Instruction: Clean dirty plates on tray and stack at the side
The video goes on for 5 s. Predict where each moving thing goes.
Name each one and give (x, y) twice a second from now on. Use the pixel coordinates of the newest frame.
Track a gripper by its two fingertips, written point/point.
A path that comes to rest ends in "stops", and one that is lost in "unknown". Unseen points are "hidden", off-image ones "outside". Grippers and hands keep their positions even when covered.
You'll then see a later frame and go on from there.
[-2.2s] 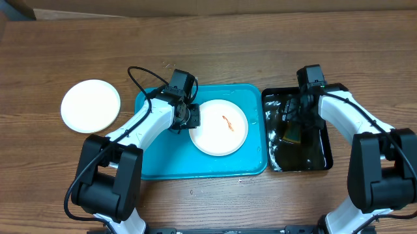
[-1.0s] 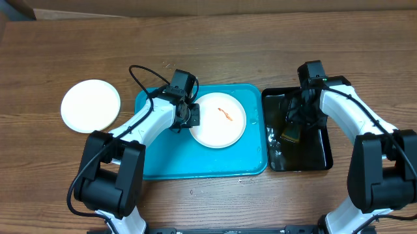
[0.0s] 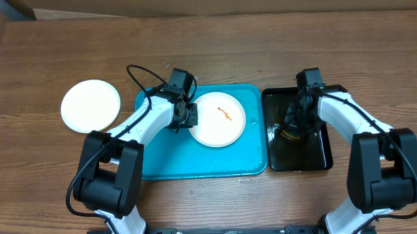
green and yellow sponge: (292, 129) (292, 130) (293, 128) (294, 126) (297, 123) (285, 121) (265, 119) (244, 118) (239, 122) (237, 126) (228, 126)
robot's right gripper: (295, 126)/(296, 126) (289, 123)/(302, 127) (295, 123)/(295, 123) (297, 120)/(297, 120) (299, 119)/(299, 119) (301, 116)/(302, 116) (294, 111)/(294, 111) (242, 109)/(242, 109) (238, 117)/(238, 117) (234, 119)/(235, 119) (226, 119)/(226, 119)

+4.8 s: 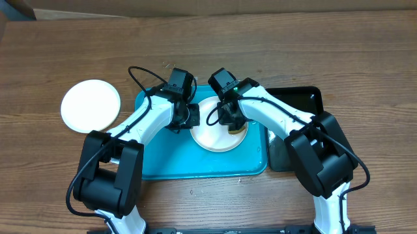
green and yellow sponge: (237, 125) (216, 127) (245, 127) (274, 126) (296, 125) (295, 125) (294, 125) (295, 126) (296, 126) (298, 125) (298, 122)
robot's right gripper: (233, 119)/(233, 119) (213, 122)/(213, 122) (254, 101)/(254, 101) (296, 115)/(296, 115) (290, 120)/(309, 121) (294, 115)/(300, 115) (290, 123)/(297, 124) (294, 131)/(295, 131) (292, 125)/(304, 126) (288, 112)/(303, 114) (289, 101)/(308, 103)

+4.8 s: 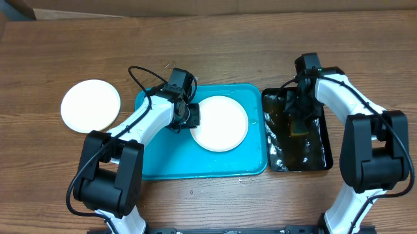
white plate with sauce stain: (219, 124) (219, 124) (218, 120) (219, 100) (238, 80) (283, 92) (301, 99) (302, 106) (211, 90) (121, 73) (81, 102)
robot's left gripper: (187, 123)/(195, 122) (189, 124)/(194, 124) (189, 119)/(189, 119) (189, 94)/(190, 94) (210, 72)/(210, 72) (258, 81)/(259, 81) (293, 85)/(293, 85) (283, 95)/(283, 95) (228, 72)/(228, 72) (95, 86)/(95, 86) (58, 119)/(58, 119)
robot's right gripper: (289, 113)/(305, 115) (302, 80)/(329, 87) (343, 83)/(373, 97) stops

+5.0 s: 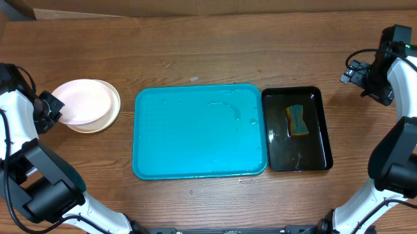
white plate with sauce stain: (81, 102) (90, 106) stops
robot's left gripper: (58, 119)/(58, 119) (77, 104)/(93, 88) (123, 86)/(146, 73) (135, 84)/(158, 74) stops
robot's right gripper: (346, 83)/(376, 98) (346, 83)/(376, 98) (346, 83)/(376, 98) (346, 83)/(376, 98) (345, 83)/(374, 98) (273, 68)/(308, 70) (295, 84)/(343, 69) (375, 139)/outside (326, 133)/(371, 120) (304, 130)/(338, 123) (299, 134)/(332, 130)

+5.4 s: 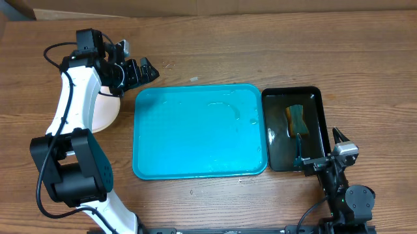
robot's left gripper: (135, 84)/(158, 74) (135, 84)/(158, 74) (135, 84)/(158, 74) (132, 71)/(158, 63) (110, 59)/(149, 64) (121, 106)/(158, 114) (97, 115)/(144, 127) (97, 126)/(140, 130) (110, 130)/(146, 130) (114, 138)/(148, 136) (114, 138)/(148, 136)

